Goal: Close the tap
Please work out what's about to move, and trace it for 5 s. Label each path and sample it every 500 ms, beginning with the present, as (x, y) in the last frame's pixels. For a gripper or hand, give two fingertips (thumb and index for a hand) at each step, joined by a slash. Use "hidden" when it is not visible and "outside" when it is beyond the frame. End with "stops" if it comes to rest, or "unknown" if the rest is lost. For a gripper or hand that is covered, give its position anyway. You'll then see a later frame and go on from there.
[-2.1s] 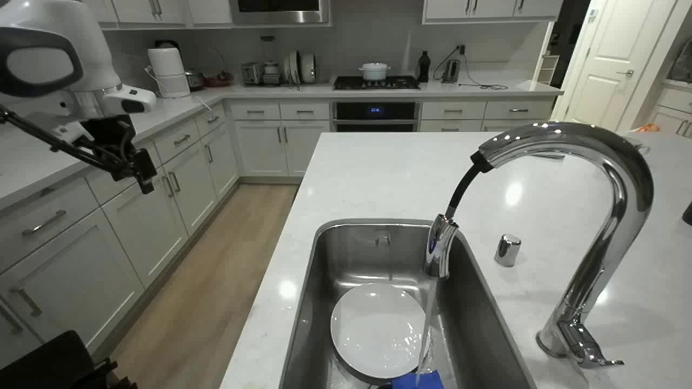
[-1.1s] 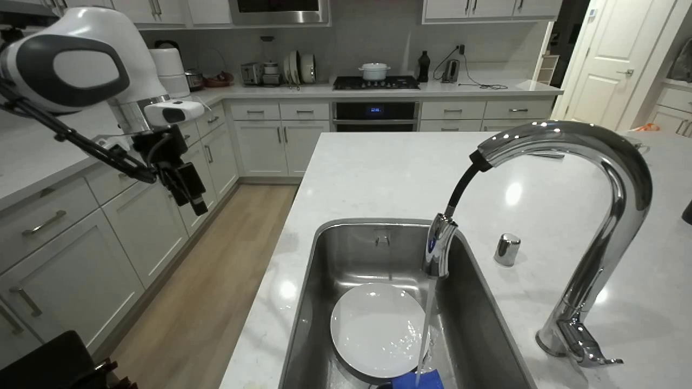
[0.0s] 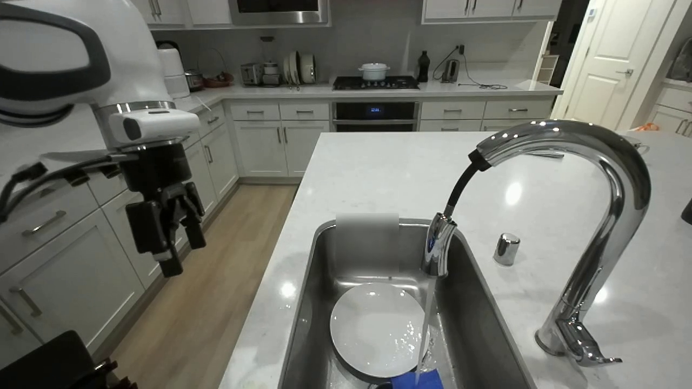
gripper: (178, 273)/(199, 248) (116, 346)/(169, 293) outside/(121, 378) outside/(119, 381) outside/(154, 367) outside/(229, 379) outside/(309, 371) outside/(387, 363) outside outside outside/(502, 361)

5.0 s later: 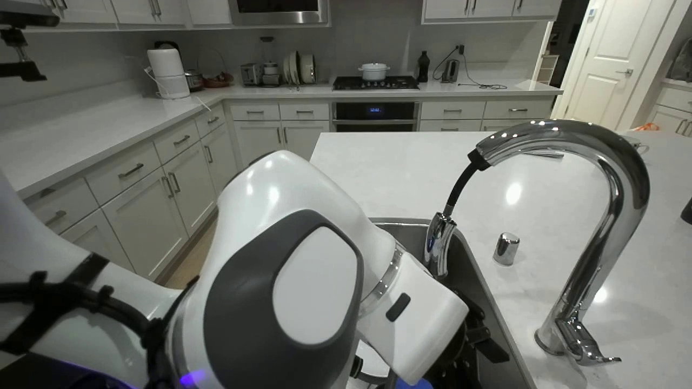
gripper: outside/(502, 361) outside/(532, 385) outside/(549, 375) outside/(575, 372) outside/(593, 385) outside outside/(601, 372) (607, 388)/(590, 352) outside/(584, 345) outside/(596, 330) (642, 380)/(627, 348)

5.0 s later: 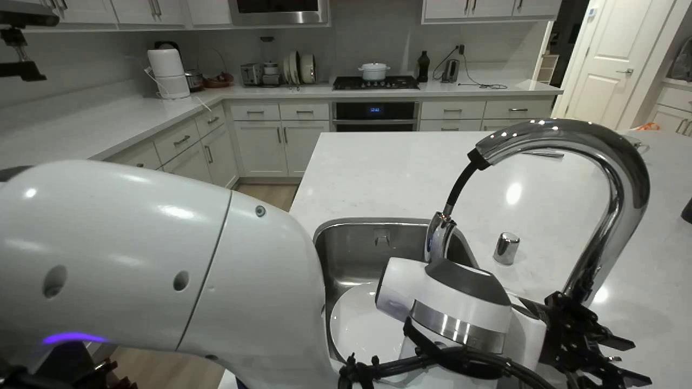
gripper: (642, 380)/(627, 348) (670, 375)/(668, 371) outside outside outside stops

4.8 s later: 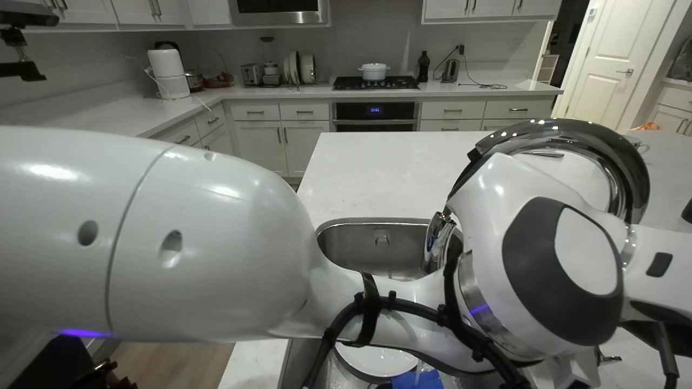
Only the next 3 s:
human hand: outside outside outside outside (638, 358)/(607, 346) outside (589, 126)/(548, 122)

